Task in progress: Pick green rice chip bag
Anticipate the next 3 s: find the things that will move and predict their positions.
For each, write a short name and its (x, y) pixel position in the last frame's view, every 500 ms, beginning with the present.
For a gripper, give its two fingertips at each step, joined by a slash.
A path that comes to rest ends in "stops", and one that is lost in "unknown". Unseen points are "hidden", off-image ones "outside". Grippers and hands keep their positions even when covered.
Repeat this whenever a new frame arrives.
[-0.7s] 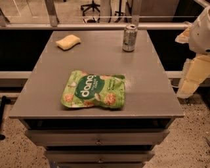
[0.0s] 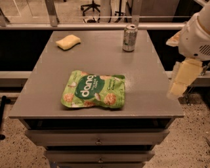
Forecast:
green rice chip bag: (94, 90) (94, 90) (92, 91) (90, 93) (88, 94) (88, 93) (88, 92)
robot gripper: (172, 97)/(167, 43) (135, 104)/(135, 56) (114, 105)/(115, 66) (100, 103)/(102, 74) (86, 102)/(90, 83) (86, 99)/(89, 83) (86, 97)/(89, 83)

